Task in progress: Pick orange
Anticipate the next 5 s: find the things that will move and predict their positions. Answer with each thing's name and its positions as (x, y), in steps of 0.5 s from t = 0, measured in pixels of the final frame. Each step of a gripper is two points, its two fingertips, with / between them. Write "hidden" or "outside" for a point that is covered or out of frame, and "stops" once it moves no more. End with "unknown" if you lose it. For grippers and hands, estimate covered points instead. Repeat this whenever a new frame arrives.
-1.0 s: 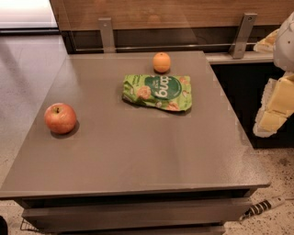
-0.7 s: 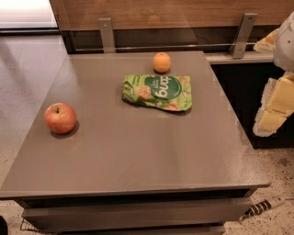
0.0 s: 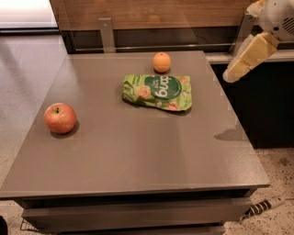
orange: (162, 62) (162, 62) (162, 62) (162, 62) (162, 62) (162, 62) (162, 62) (161, 62) (157, 62) (149, 63) (147, 63)
green snack bag: (158, 92) (158, 92) (158, 92) (158, 92) (158, 92) (158, 92) (158, 92) (157, 92) (155, 91) (150, 89) (148, 87)
robot gripper: (227, 79)/(249, 10) (202, 60)/(232, 6) (174, 49)/(209, 12) (169, 49)/(204, 13) (163, 50)/(198, 19) (157, 52)/(190, 26) (153, 60)/(184, 35) (144, 69)/(173, 46) (137, 74)/(165, 55) (137, 72)/(151, 59) (137, 71)/(148, 60)

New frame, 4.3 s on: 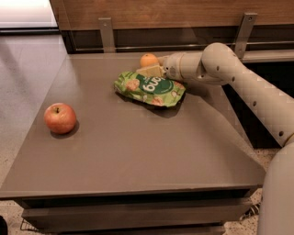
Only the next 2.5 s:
orange: (149, 63) (148, 63) (147, 64) (147, 60) (150, 48) (153, 40)
robot gripper: (136, 72)/(153, 59) (137, 71)/(149, 60) (137, 70)/(145, 60) (138, 66)/(144, 57) (142, 55)/(147, 45) (144, 48)/(149, 37)

